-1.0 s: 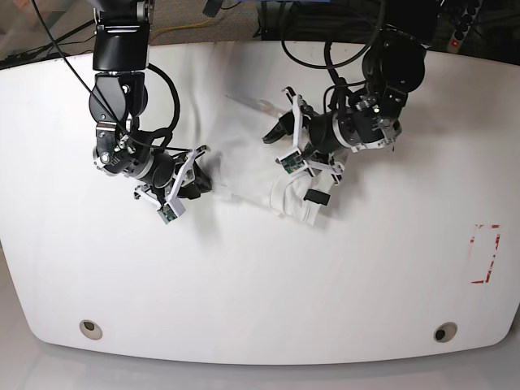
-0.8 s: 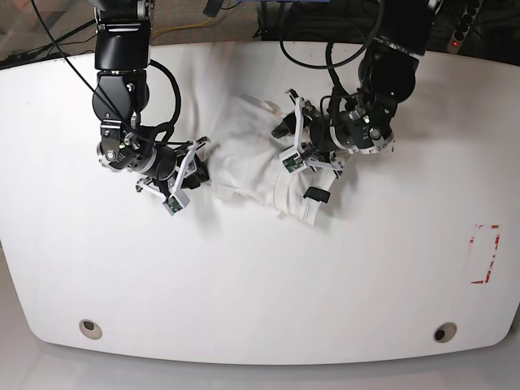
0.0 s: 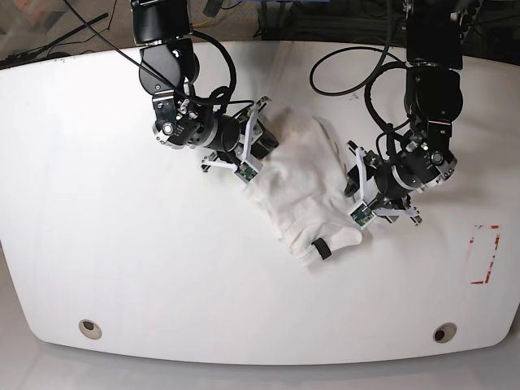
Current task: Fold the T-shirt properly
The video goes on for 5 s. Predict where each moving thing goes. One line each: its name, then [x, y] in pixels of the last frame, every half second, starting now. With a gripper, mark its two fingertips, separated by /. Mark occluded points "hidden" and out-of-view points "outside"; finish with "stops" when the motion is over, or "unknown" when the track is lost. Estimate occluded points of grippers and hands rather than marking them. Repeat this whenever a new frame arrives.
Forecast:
white T-shirt: [305, 188] [313, 195] [322, 201] [327, 208] [345, 212] [424, 200] hidden hidden [505, 142] stops
robot's left gripper: [357, 214]/[344, 200] [332, 227]/[302, 207] [337, 231]/[300, 221] [344, 216]/[309, 211] [352, 203]/[320, 198] [475, 182]/[445, 174] outside/[498, 145] [515, 195]/[487, 176] [429, 203]/[393, 196] [402, 117]/[365, 113] [402, 22]/[364, 17]
robot's right gripper: [271, 148]/[264, 155] [223, 192]/[215, 198] [275, 170]/[267, 177] [274, 161]/[266, 167] [236, 172]/[228, 177] [220, 184]/[211, 189] [223, 179]/[214, 184] [212, 182]/[203, 187] [181, 203]/[170, 207] [150, 143]/[140, 146] [148, 55]/[138, 57]

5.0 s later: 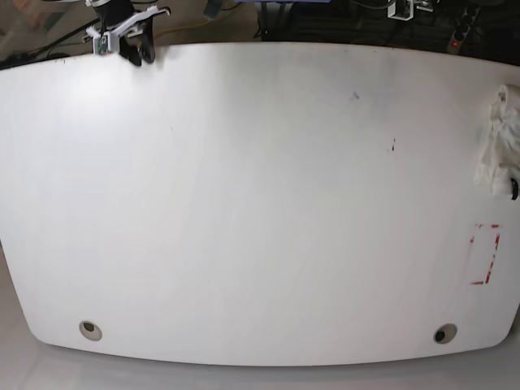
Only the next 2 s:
robot's left gripper: [402, 22]/[364, 17] outside outside outside [389, 1]/outside
robot's right gripper: [148, 55]/[138, 57] outside outside [194, 6]/[186, 6] [194, 15]/[186, 15]

